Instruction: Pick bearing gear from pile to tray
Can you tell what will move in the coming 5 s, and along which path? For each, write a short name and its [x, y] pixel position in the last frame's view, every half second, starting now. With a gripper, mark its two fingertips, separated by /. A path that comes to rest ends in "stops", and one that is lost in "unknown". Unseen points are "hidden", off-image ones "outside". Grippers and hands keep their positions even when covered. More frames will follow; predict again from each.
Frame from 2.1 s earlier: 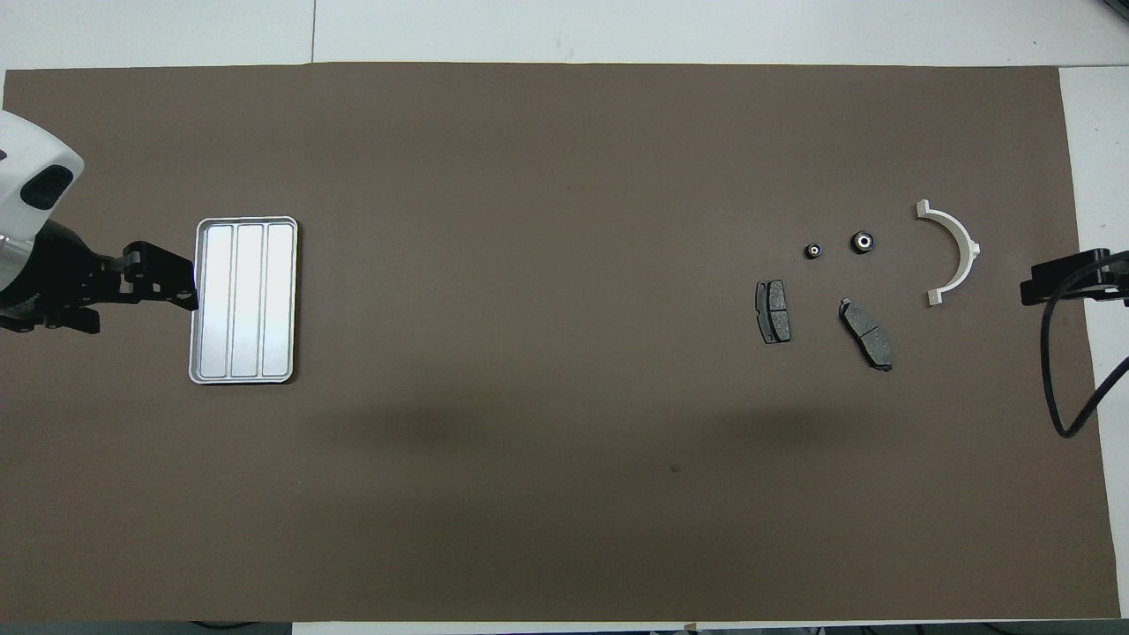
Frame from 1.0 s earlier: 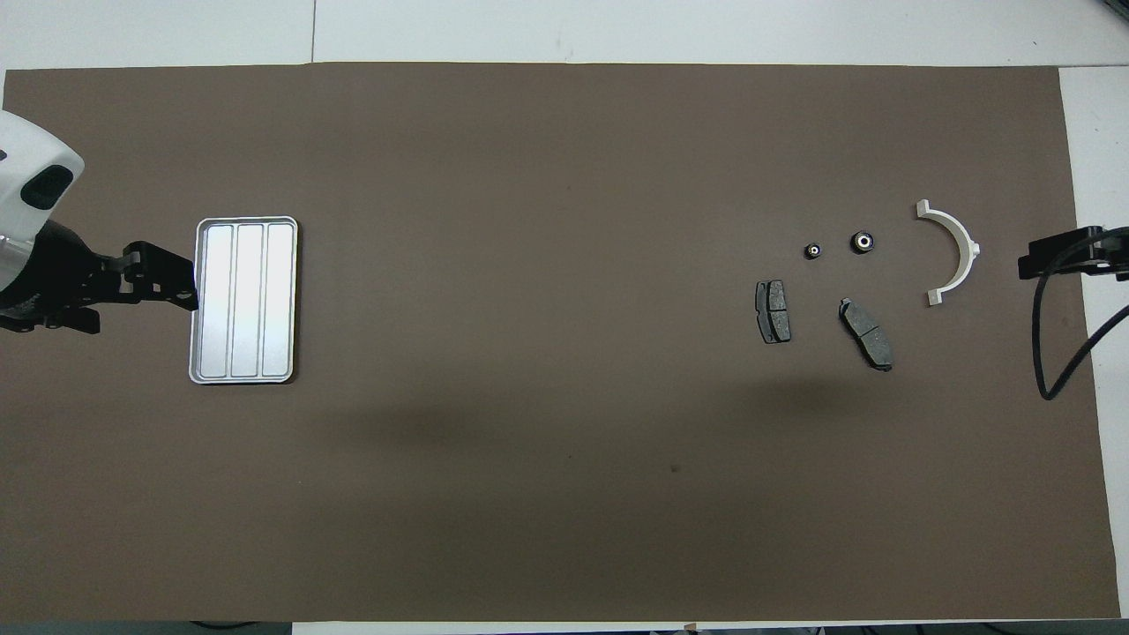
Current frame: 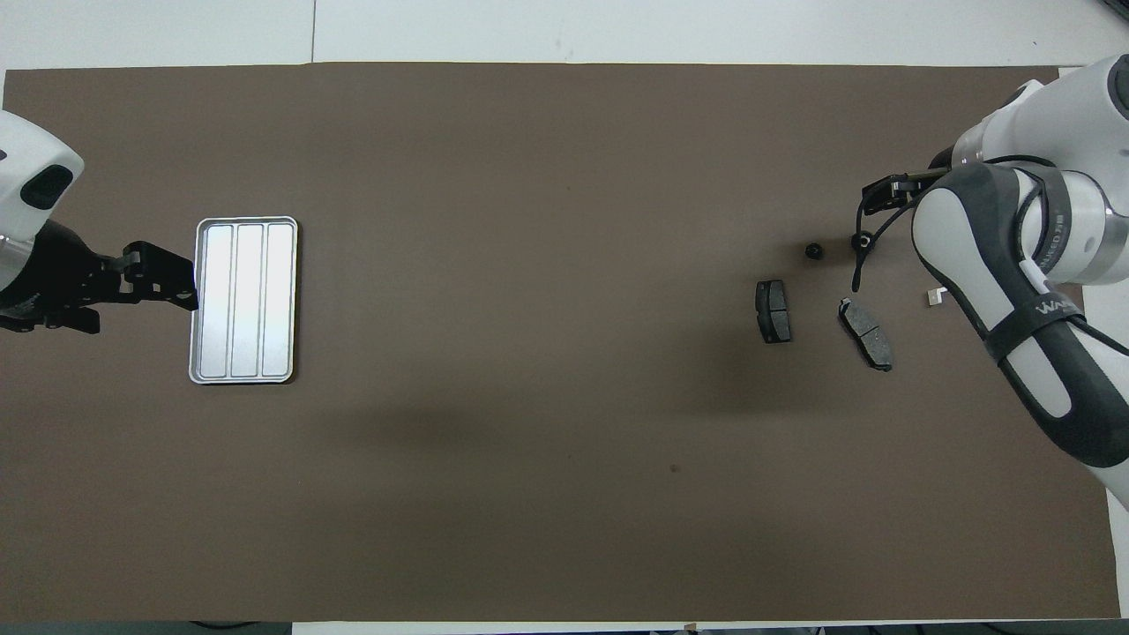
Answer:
robot's right gripper: [929, 204]/[866, 208] [919, 209]/[857, 213] [908, 214]/[848, 217] [905, 219]/[845, 222] [898, 232]/[840, 235] [895, 240]/[837, 243] [874, 240]/[852, 242] [861, 211]/[836, 211] [681, 257]/[655, 250] [585, 324]/[561, 315] [588, 330]/[566, 321]

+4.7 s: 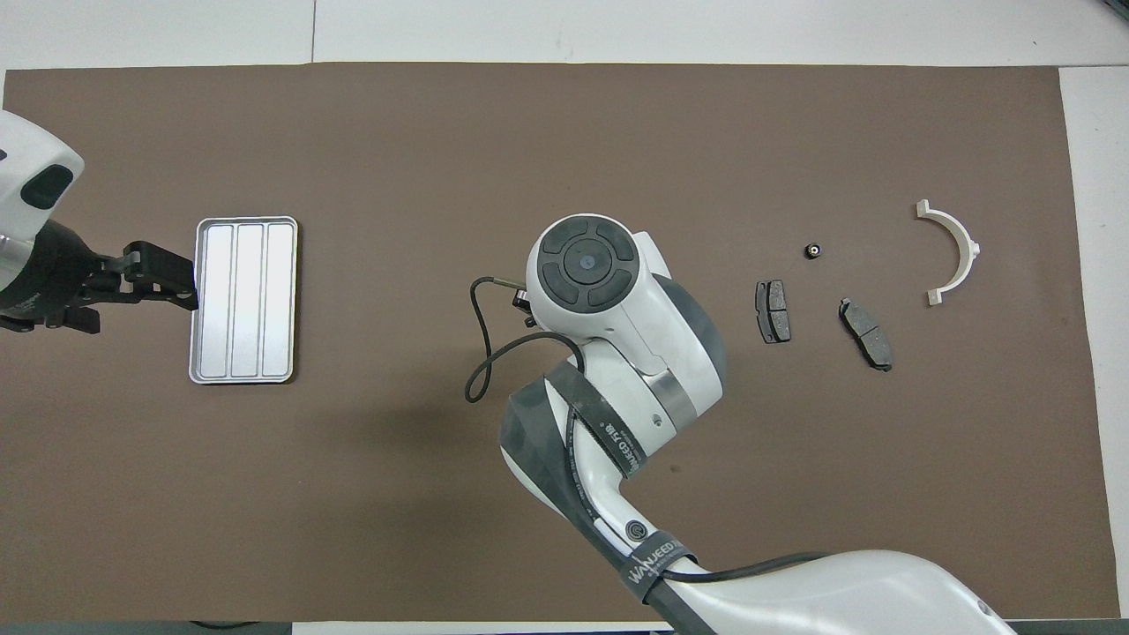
robot's left gripper: [187, 298]/[95, 320] [187, 298]/[95, 320] [187, 298]/[95, 320] [188, 298]/[95, 320] [198, 301]/[106, 322] [262, 293]/[176, 312] [374, 285]/[297, 304] [520, 299]/[455, 322] [589, 303]/[533, 329] [606, 301]/[553, 330] [601, 303]/[549, 332]
robot's right gripper: [588, 327]/[565, 319] [586, 328]/[563, 320] [583, 323]/[562, 315] [595, 325]/[572, 316] [645, 293]/[591, 274] [804, 213]/[745, 213] [842, 217]/[786, 225] [845, 227]/[790, 235] [842, 232]/[788, 240] [839, 237]/[786, 245] [833, 246]/[787, 252]

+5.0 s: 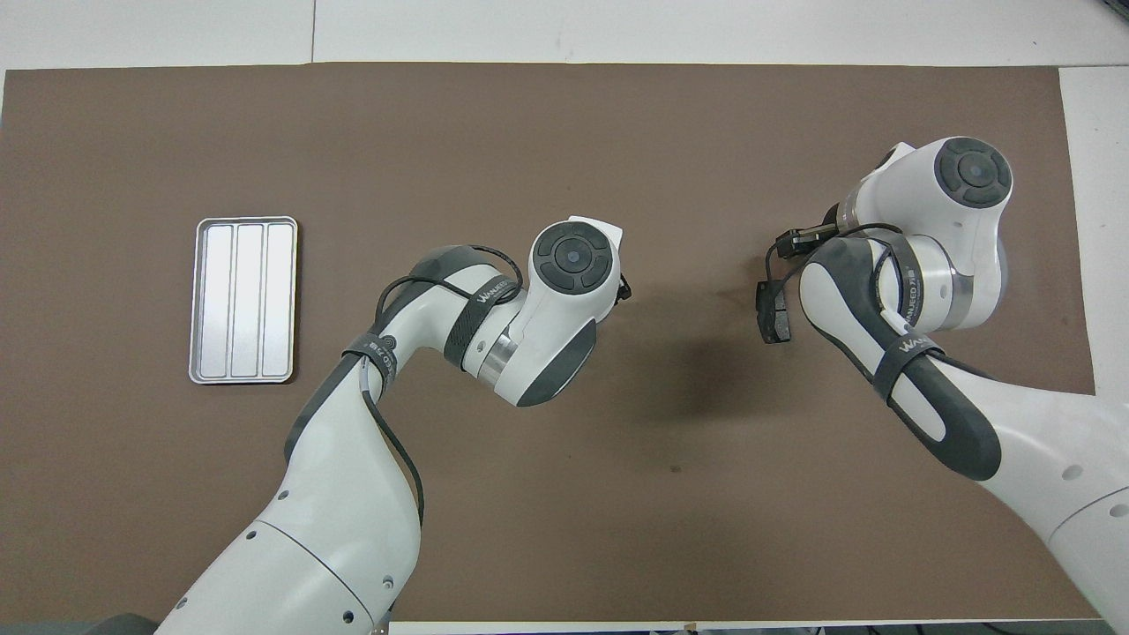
larger black bearing gear: hidden hidden hidden hidden [314, 317] [271, 325] [251, 333] [258, 344] stops
robot's left gripper: [601, 303]/[549, 332] [587, 312]/[565, 325] [569, 302]/[550, 314] [452, 291]/[430, 301] [318, 308]/[294, 314] [267, 314]/[243, 318] [262, 321]/[239, 325] [270, 333]/[247, 337] [271, 336]/[248, 340] [277, 334]/[239, 339] [278, 295]/[242, 303]
robot's right gripper: [833, 245]/[786, 252] [817, 241]/[802, 243] [839, 213]/[822, 215] [814, 212]/[797, 212] [633, 289]/[615, 285] [575, 328]/[558, 324] [561, 329]/[546, 325] [565, 333]/[550, 329] [595, 321]/[542, 304] [753, 208]/[680, 200] [981, 195]/[893, 205]

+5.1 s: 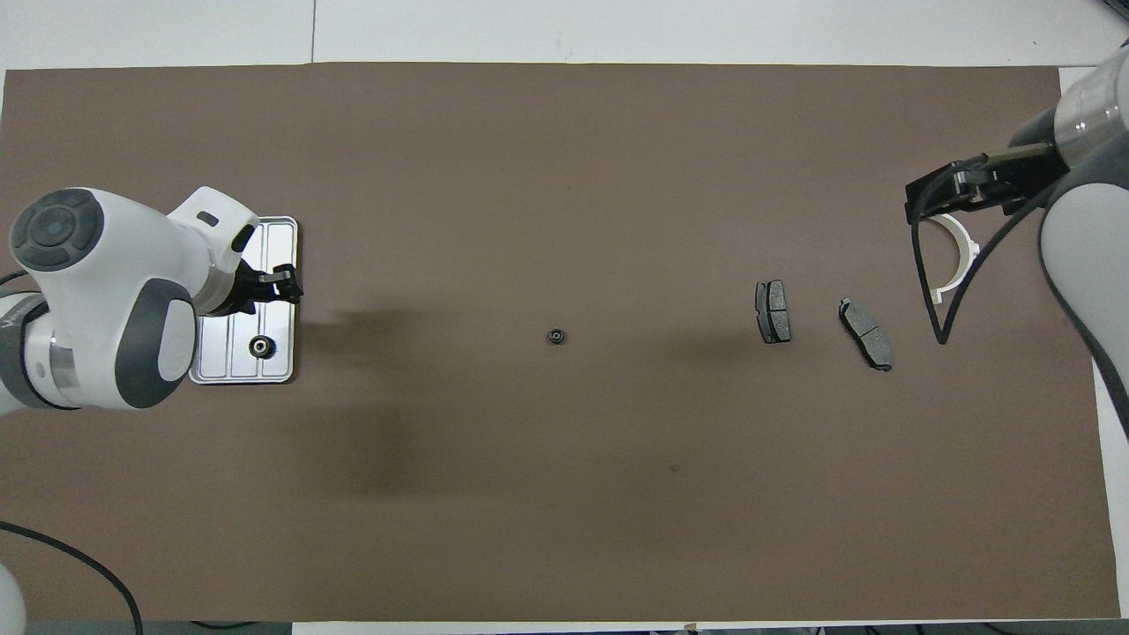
robot's left gripper: [290, 292]/[251, 302] [416, 293]/[372, 310] [530, 279]/[490, 300] [574, 306]/[536, 325] [571, 309]/[533, 330] [571, 311]/[537, 330] [568, 316]/[535, 334] [566, 319]/[533, 338] [566, 324]/[545, 336] [553, 317]/[539, 325] [410, 252]/[395, 259]
robot's right gripper: [996, 203]/[907, 212] [1031, 263]/[939, 267] [1073, 264]/[980, 265] [1089, 265]/[993, 266] [1089, 269]/[992, 271] stops

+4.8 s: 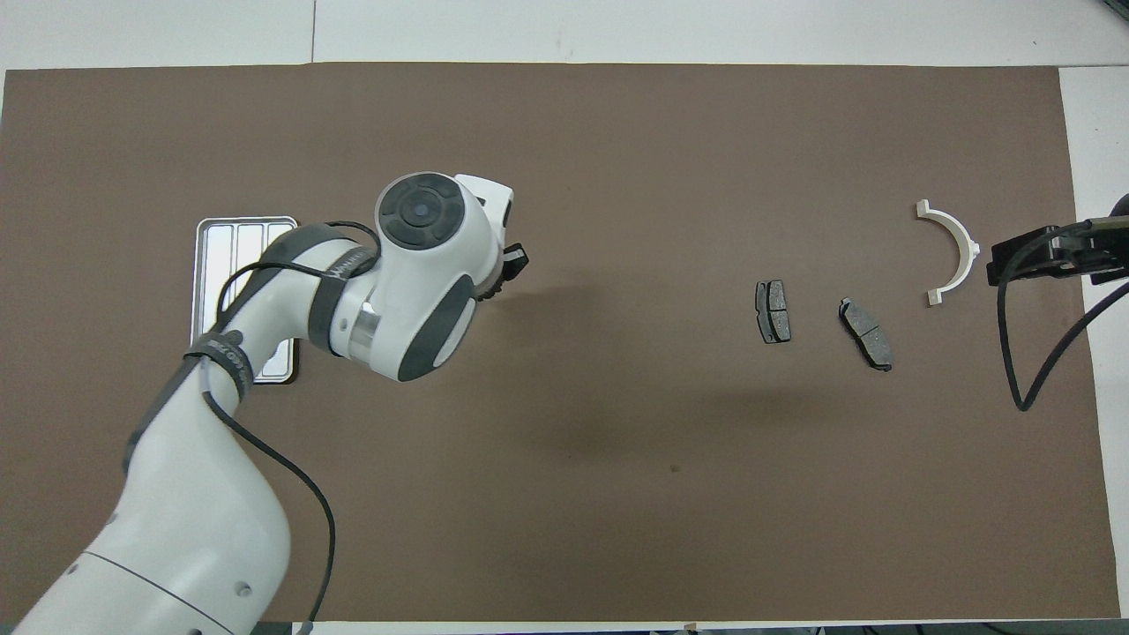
smaller black bearing gear: hidden hidden [271, 244] [230, 258] [234, 270] stops
robot's left gripper: [494, 283]/[480, 291] [323, 238]/[307, 242] [241, 238]/[225, 241] [235, 255]/[219, 257] [239, 264]/[224, 267] [241, 236]/[181, 246] [181, 228]/[105, 241] [153, 266]/[68, 279] [129, 283]/[37, 297] [138, 288]/[46, 301] [137, 292]/[45, 305]

